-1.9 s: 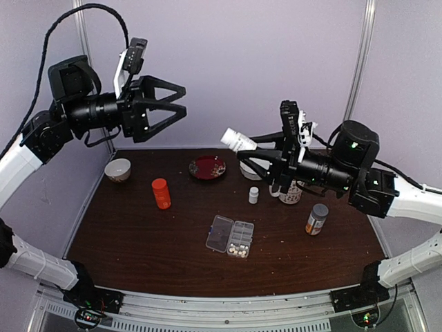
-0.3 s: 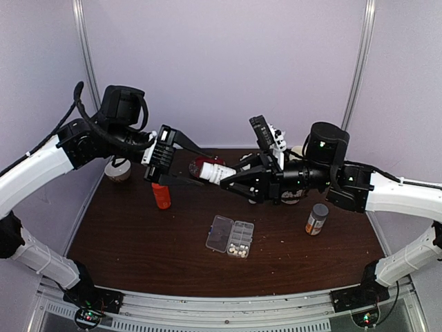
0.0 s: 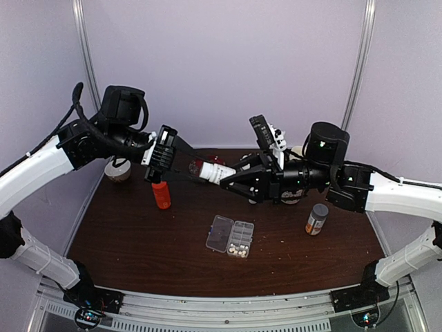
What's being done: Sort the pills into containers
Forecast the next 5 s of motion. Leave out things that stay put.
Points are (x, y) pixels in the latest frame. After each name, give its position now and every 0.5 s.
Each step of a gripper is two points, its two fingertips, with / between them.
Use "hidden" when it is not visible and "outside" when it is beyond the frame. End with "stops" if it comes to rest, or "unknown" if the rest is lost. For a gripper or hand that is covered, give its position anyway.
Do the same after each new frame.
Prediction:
white pill bottle: (220, 174) (225, 162) (231, 150) (238, 139) (241, 140) (238, 148) (239, 156) (253, 170) (254, 210) (251, 225) (251, 229)
white bottle cap: (206, 171) (211, 157) (218, 145) (228, 134) (230, 133) (220, 138) (208, 131) (188, 185) hidden hidden (183, 221)
robot's left gripper: (212, 164)/(205, 181) (212, 160)/(208, 172) (222, 143)/(222, 148) (228, 136)/(231, 132) (231, 138)/(234, 131) (224, 144)/(227, 138) (210, 132)/(213, 126) (187, 187)/(193, 187) (185, 207)/(191, 209) (181, 212)/(196, 218) (174, 205)/(198, 213)
robot's right gripper: (221, 182)/(221, 174) (221, 177)/(221, 167) (229, 158)/(233, 144) (234, 145)/(242, 133) (238, 146)/(246, 135) (237, 153)/(244, 141) (239, 161)/(246, 150) (251, 178)/(258, 166) (253, 218)/(257, 208) (251, 231)/(255, 223) (251, 236)/(255, 228)

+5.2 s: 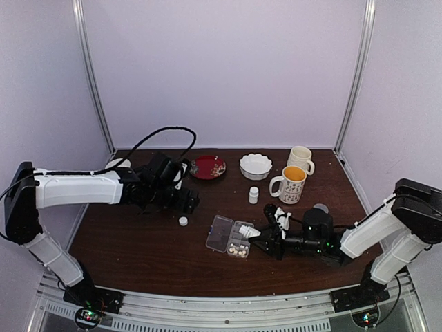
robot's left gripper: (176, 195)/(198, 202) (201, 195)/(214, 200) (225, 206)/(235, 213) (233, 207)/(242, 214) (241, 213)/(242, 214) (243, 223)/(243, 223) (243, 231)/(243, 232) (246, 226)/(246, 226) (244, 229)/(244, 229) (244, 219)/(244, 219) (243, 225)/(244, 225)

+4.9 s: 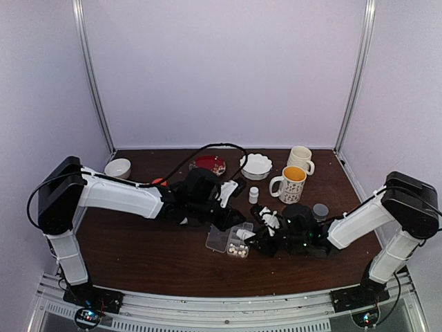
robot's left gripper: (244, 220)/(244, 220) (240, 231)/(240, 231) (243, 228)/(243, 228) (238, 235)/(238, 235) (243, 225)/(243, 225) (242, 233)/(242, 233) (242, 228)/(242, 228) (244, 220)/(244, 220) (244, 220)/(244, 220) (245, 223)/(246, 223) (249, 222)/(249, 222)

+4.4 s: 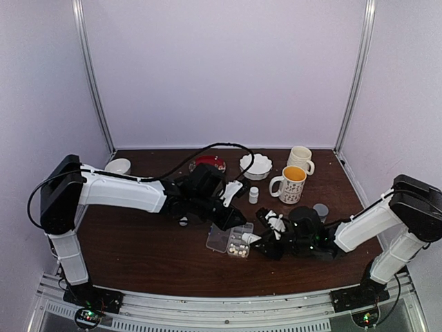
robot's left gripper: (245, 222)/(245, 222) (249, 222)/(249, 222) (253, 223)/(253, 223) (252, 235)/(252, 235) (251, 231)/(251, 232) (253, 229)/(253, 229) (250, 234)/(250, 234) (250, 233)/(250, 233) (250, 231)/(250, 231) (253, 233)/(253, 233) (254, 229)/(254, 229)

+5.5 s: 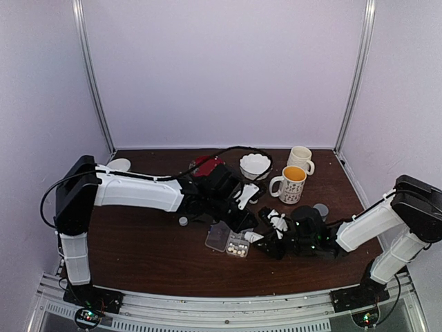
white pill bottle: (254, 238) (254, 239) (257, 233) (261, 224) (265, 216) (285, 192) (311, 165) (316, 163) (312, 166) (309, 168) (308, 169)
robot's left gripper: (256, 226)/(256, 226) (253, 234)/(253, 234) (254, 218)/(255, 218) (241, 210)/(241, 210) (217, 211)/(217, 211) (198, 202)/(204, 205) (169, 210)/(189, 218) (170, 217)/(187, 224) (177, 217)/(190, 222) (179, 217)/(190, 221) (181, 219)/(188, 221)
robot's right gripper: (254, 244)/(259, 238) (254, 244)/(259, 239) (254, 243)/(258, 237) (256, 242)/(261, 236) (259, 230)/(264, 224) (278, 201)/(283, 193) (307, 178)/(311, 166) (313, 172)/(319, 160) (307, 176)/(313, 163) (304, 178)/(310, 166) (304, 179)/(310, 166)

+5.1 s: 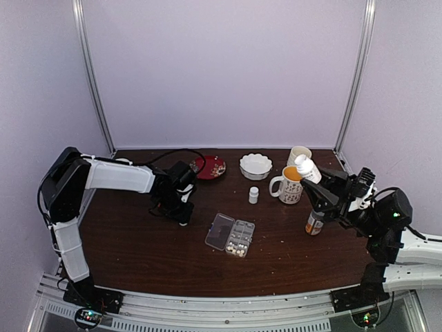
white pill bottle: (308, 169) (282, 168) (255, 167) (241, 165) (236, 163) (232, 165) (230, 168) (231, 172) (232, 178) (234, 186) (238, 183)
white bottle cap: (183, 221) (196, 189) (210, 161) (217, 156) (219, 154) (218, 158) (217, 163) (217, 167) (218, 173) (221, 182) (225, 179)
robot's left gripper: (181, 218)/(187, 221) (190, 180)/(196, 181) (209, 160)/(212, 157) (217, 155)/(217, 151) (220, 153)/(221, 150) (218, 154)/(219, 151) (215, 166)/(217, 163) (218, 161)/(219, 160) (219, 175)/(217, 184) (220, 186)/(217, 198) (220, 169)/(211, 193)
robot's right gripper: (304, 179)/(310, 167) (287, 182)/(293, 170) (251, 176)/(256, 163) (238, 177)/(243, 164) (234, 174)/(239, 161) (228, 172)/(234, 159) (227, 181)/(232, 167) (227, 178)/(232, 166) (229, 192)/(230, 181) (233, 203)/(232, 194) (235, 194)/(236, 186)

